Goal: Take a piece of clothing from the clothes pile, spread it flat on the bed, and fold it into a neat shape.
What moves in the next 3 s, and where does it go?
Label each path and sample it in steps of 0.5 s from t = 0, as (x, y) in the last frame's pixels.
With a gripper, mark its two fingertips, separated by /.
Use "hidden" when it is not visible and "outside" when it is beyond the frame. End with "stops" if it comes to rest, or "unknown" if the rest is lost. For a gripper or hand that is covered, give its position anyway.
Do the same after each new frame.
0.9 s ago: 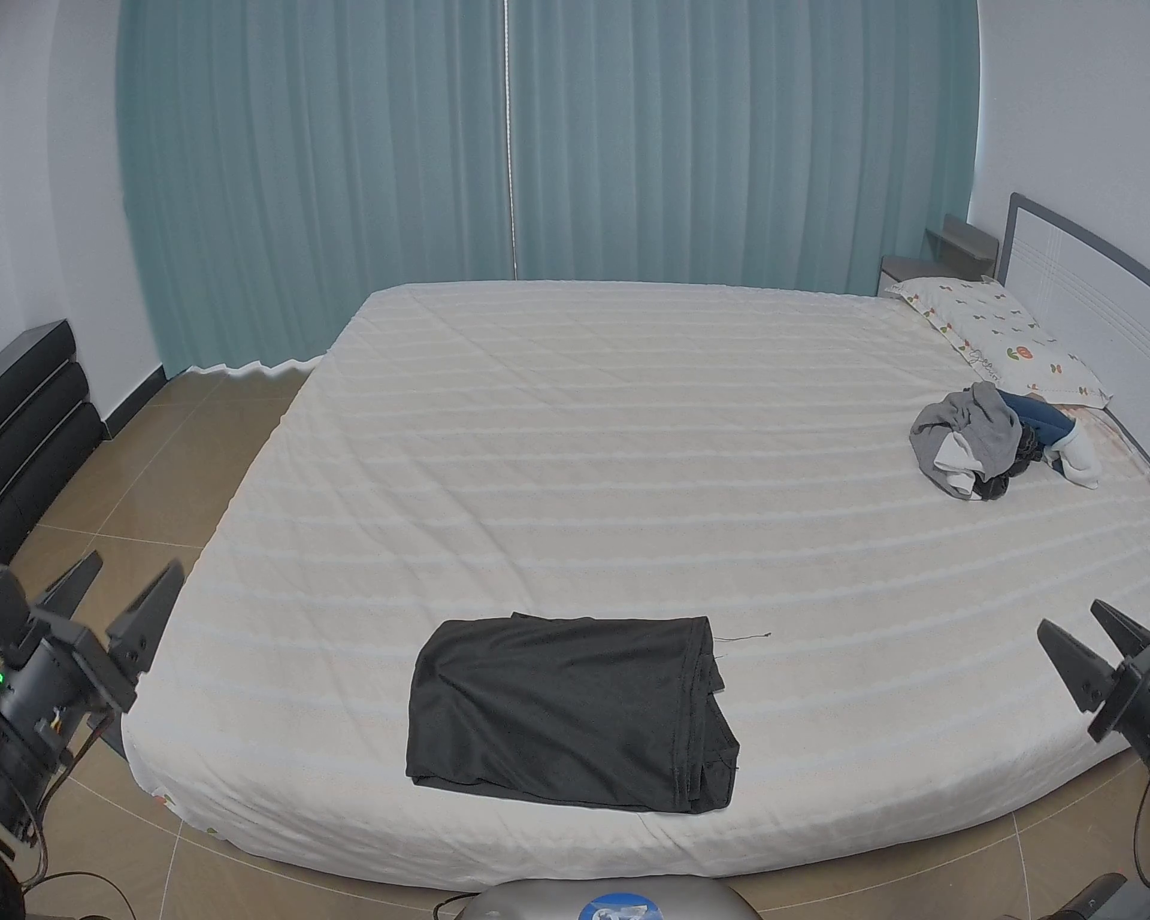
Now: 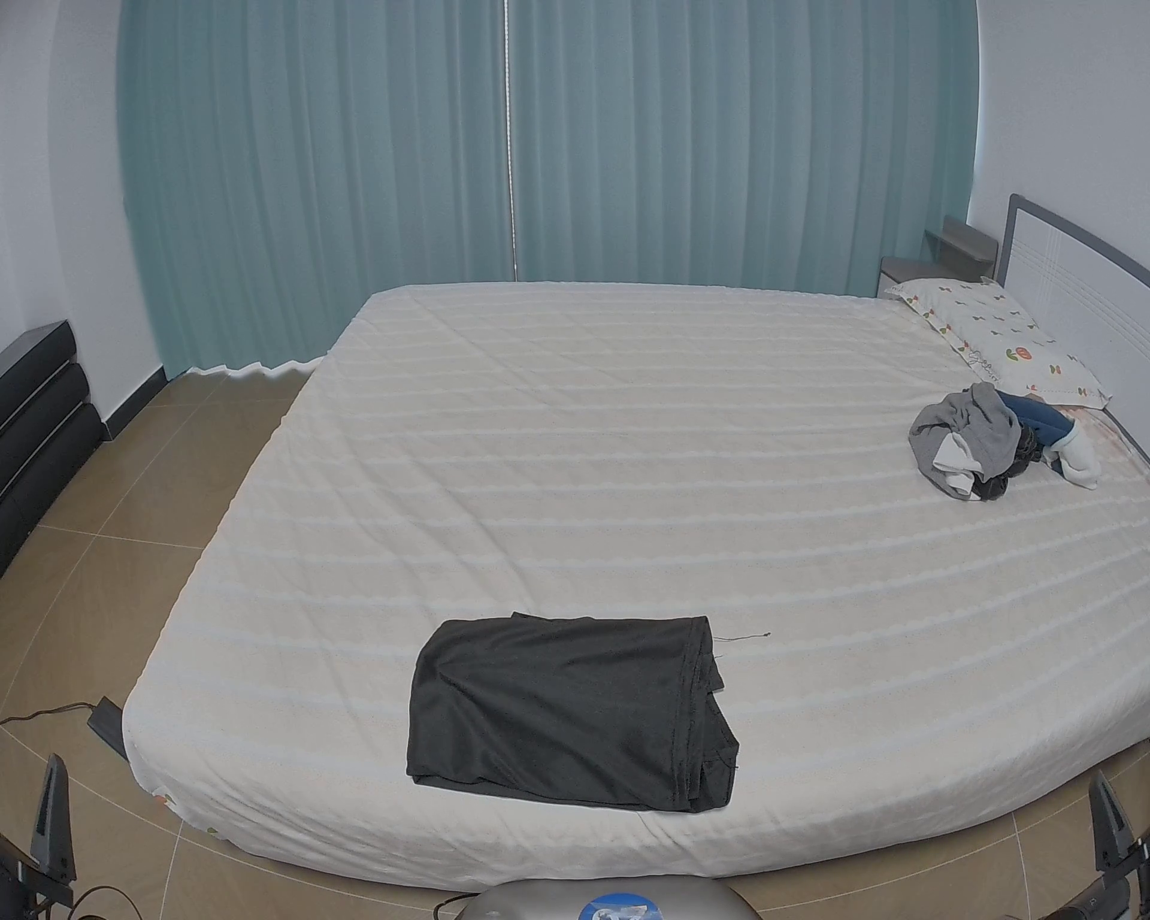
robot's left gripper: outside/(55, 754) (4, 715)/(80, 767) (46, 753)/(121, 797) (53, 767)/(130, 805) (55, 766)/(134, 808) (59, 767)/(138, 811) (60, 767)/(142, 815)
robot's right gripper: (1106, 762)/outside (1081, 774)/outside (1071, 782)/(1133, 739) stops

